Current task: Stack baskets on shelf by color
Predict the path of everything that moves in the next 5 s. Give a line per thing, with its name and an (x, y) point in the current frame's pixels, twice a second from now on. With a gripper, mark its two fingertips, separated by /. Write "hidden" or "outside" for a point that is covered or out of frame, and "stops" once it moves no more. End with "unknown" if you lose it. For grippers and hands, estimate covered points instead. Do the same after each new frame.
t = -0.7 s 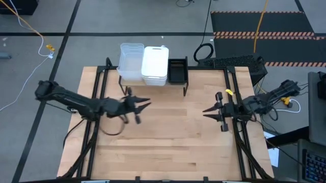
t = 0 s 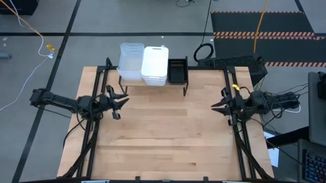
robot's left gripper: (129, 96)/(130, 99) (131, 96)/(132, 99) (132, 96)/(133, 99) (131, 98)/(132, 101) (129, 101)/(130, 104) (128, 101)/(128, 104) (130, 107)/(130, 110) stops
robot's right gripper: (211, 108)/(211, 106) (208, 110)/(207, 109) (205, 111)/(205, 109) (206, 111)/(206, 109) (206, 111)/(206, 110) (205, 112)/(205, 110) stops

